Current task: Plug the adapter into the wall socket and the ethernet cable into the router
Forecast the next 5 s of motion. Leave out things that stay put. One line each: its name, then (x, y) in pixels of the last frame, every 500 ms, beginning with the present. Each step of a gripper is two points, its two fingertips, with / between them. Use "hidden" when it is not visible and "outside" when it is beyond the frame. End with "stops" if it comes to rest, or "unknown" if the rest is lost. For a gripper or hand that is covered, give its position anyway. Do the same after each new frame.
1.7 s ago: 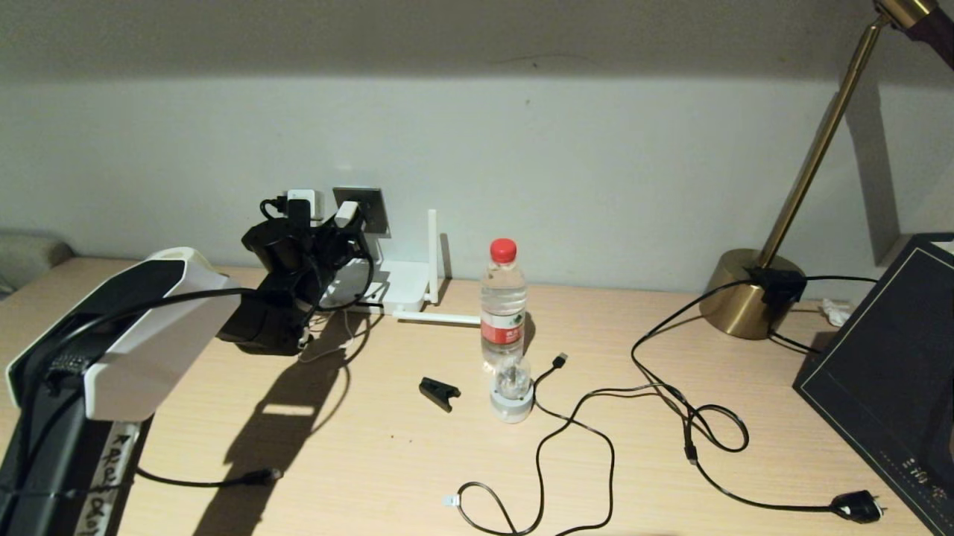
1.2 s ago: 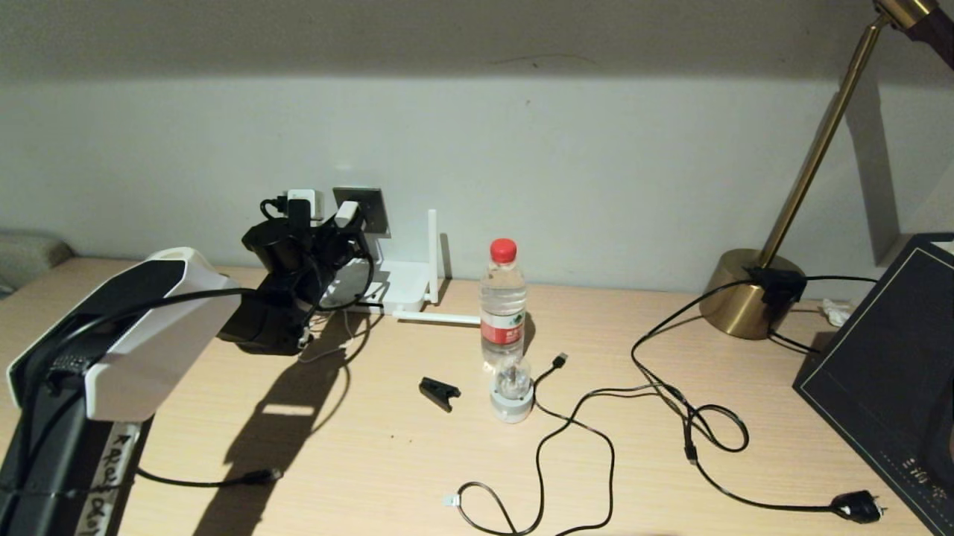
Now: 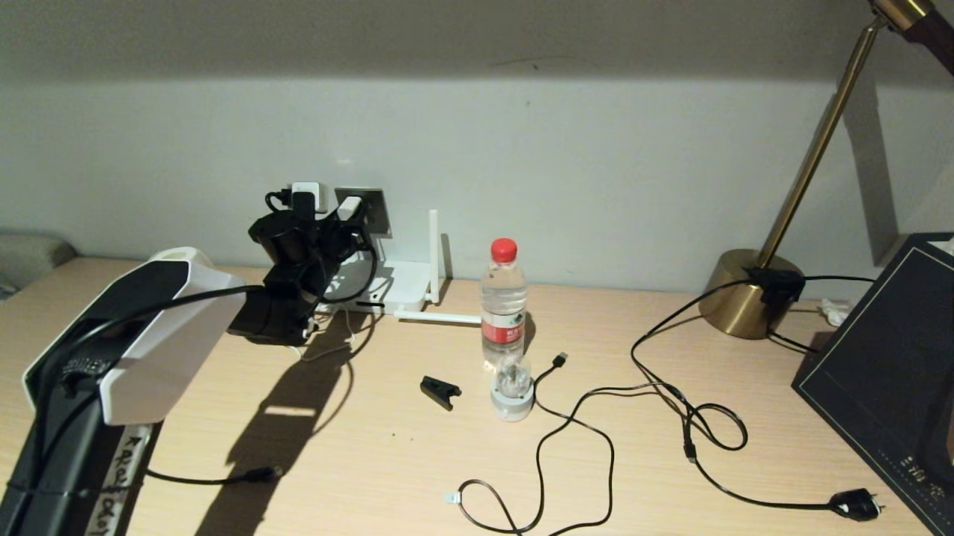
robot's left gripper: (354, 205)/(369, 206) (361, 211)/(375, 212) (367, 215)/(381, 215) (368, 215)/(381, 216) (368, 216)/(381, 216) (365, 213)/(379, 214) (363, 211)/(377, 212) (366, 213)/(379, 213) (366, 213)/(380, 214) (363, 213)/(389, 215) (354, 208)/(393, 211)

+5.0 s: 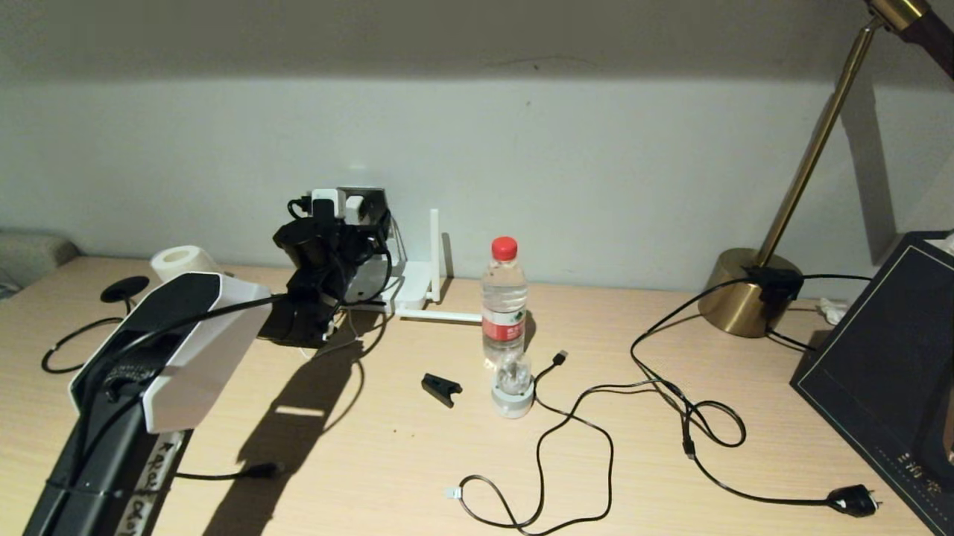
robot's left gripper: (354, 208)/(393, 211) (337, 216)/(387, 219) (285, 166)/(352, 174) (244, 212)/(316, 275) (239, 437)/outside (234, 434)/outside (257, 439)/outside (270, 439)/(230, 533) (274, 433)/(235, 522) (267, 458)/(245, 507) (255, 487)/(253, 491)

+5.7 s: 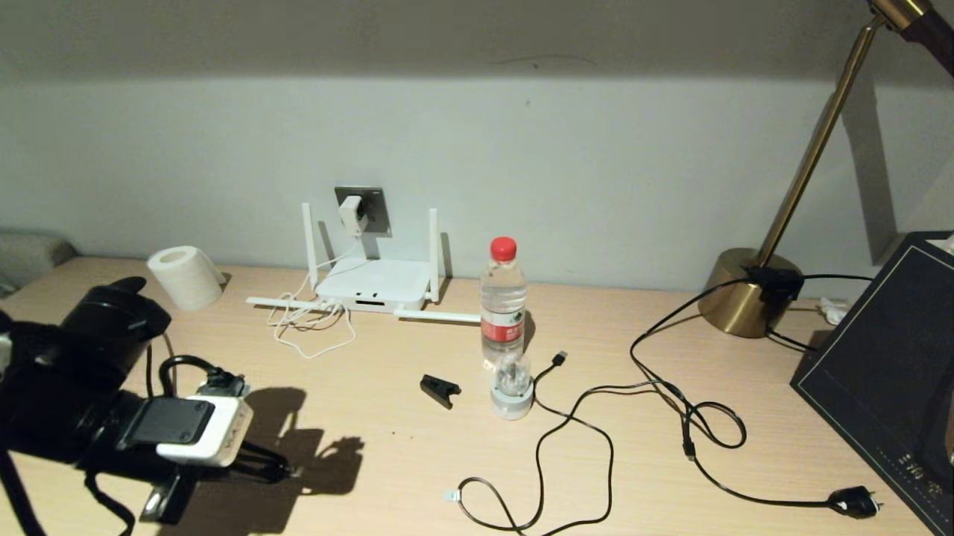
black ethernet cable: (151, 390) (153, 361) (182, 313) (217, 307) (252, 308) (277, 302) (299, 294) (321, 289) (343, 291) (356, 296) (360, 299)
robot's left gripper: (284, 462)/(283, 467) (260, 404)/(260, 409) (296, 287)/(296, 291) (409, 267)/(410, 272) (446, 310)/(446, 315) (458, 294)/(459, 298) (490, 270)/(491, 275) (571, 259)/(572, 263) (589, 260)/(590, 265) (625, 273)/(625, 278) (631, 278)/(631, 283)
robot's right gripper: outside outside outside outside outside (913, 368)/(904, 368) (687, 327)/(696, 327) (656, 314)/(677, 319) (642, 270)/(669, 284) (628, 267)/(663, 282) (622, 269)/(658, 284)

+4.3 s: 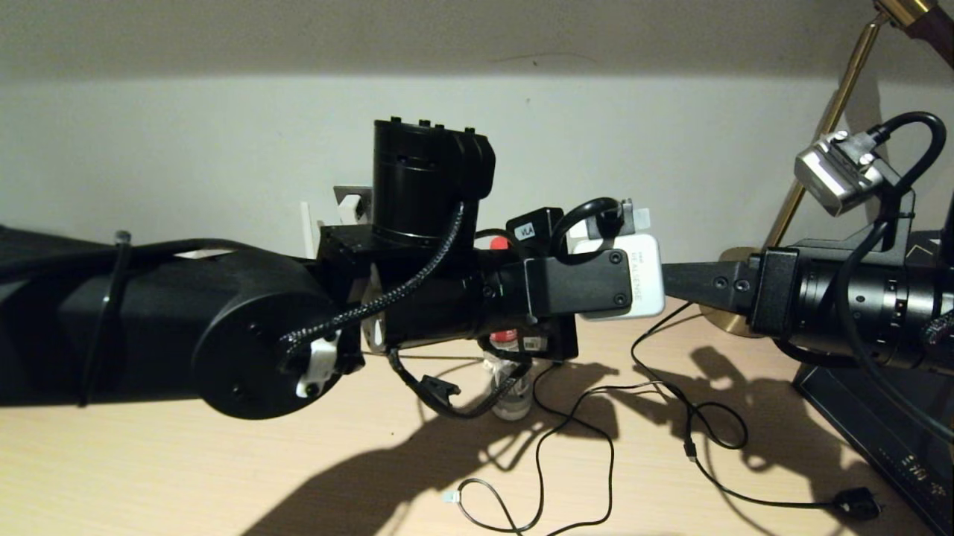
robot's left gripper: (620, 270)/(620, 275) (627, 276)/(628, 281) (637, 280)/(637, 285) (639, 282)/(640, 287) stops
robot's right gripper: (629, 272)/(662, 287) (624, 267)/(660, 283) (619, 270)/(657, 285) (620, 272)/(651, 285) (638, 282)/(640, 282) (640, 284)/(642, 285) (634, 287)/(638, 289) (624, 288)/(648, 296) (633, 294)/(652, 299) (643, 303)/(644, 303) (639, 304)/(641, 304)

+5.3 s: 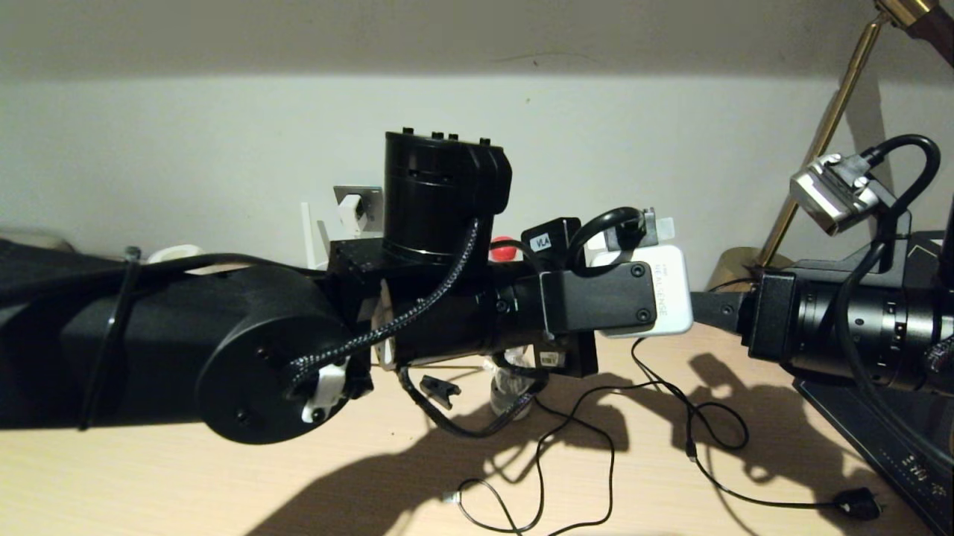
black ethernet cable: (367, 302) (367, 303) (368, 305) (368, 305) (369, 305) (370, 302) (364, 279) (355, 255) (341, 250) (329, 256) (325, 260)
robot's left gripper: (646, 285)/(646, 290) (647, 289)/(648, 295) (646, 292)/(646, 297) (647, 291)/(648, 296) (645, 278)/(649, 315) (594, 228)/(609, 318) (560, 161)/(584, 275) (573, 110)/(603, 242) (547, 108)/(580, 244) (494, 104)/(532, 238) (513, 108)/(549, 246)
robot's right gripper: (639, 304)/(641, 304) (629, 298)/(650, 303) (627, 294)/(652, 301) (639, 298)/(642, 299) (638, 301)/(640, 302) (648, 300)/(651, 301) (640, 224)/(641, 232) (634, 168)/(633, 179) (596, 168)/(596, 178) (568, 172)/(568, 183) (562, 183)/(562, 193)

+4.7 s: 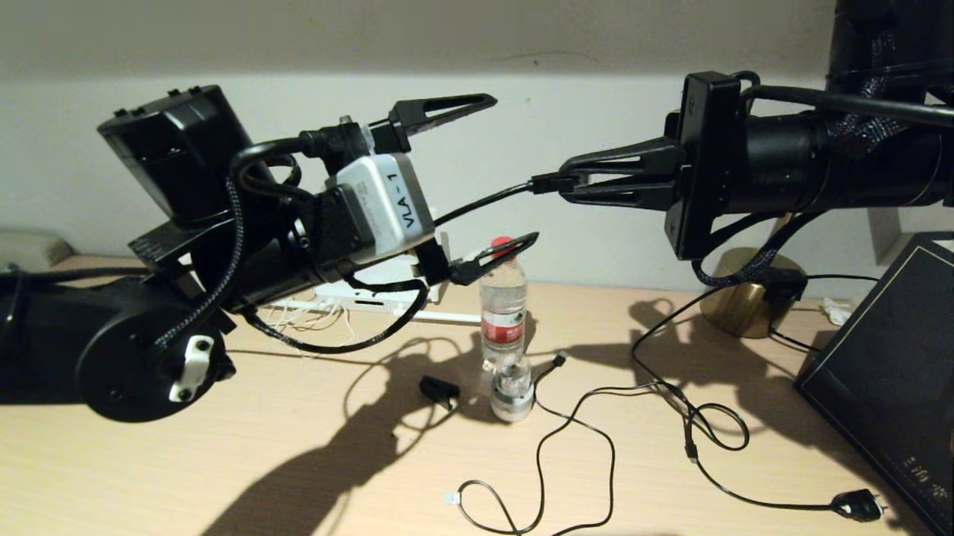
black ethernet cable: (325, 259) (325, 260) (325, 261) (326, 265) (327, 270) (328, 273) stops
robot's left gripper: (500, 104)/(538, 240) (518, 110)/(552, 248) (523, 120)/(554, 254) (527, 123)/(558, 257) (545, 114)/(573, 254) (545, 145)/(565, 277) (545, 150)/(564, 279) (546, 145)/(566, 278) (549, 186)/(559, 254) (555, 219)/(556, 223) (553, 217)/(555, 231)
robot's right gripper: (564, 176)/(565, 186) (562, 184)/(562, 194) (562, 183)/(562, 193) (561, 187)/(561, 198) (556, 202)/(557, 212) (561, 203)/(562, 212) stops

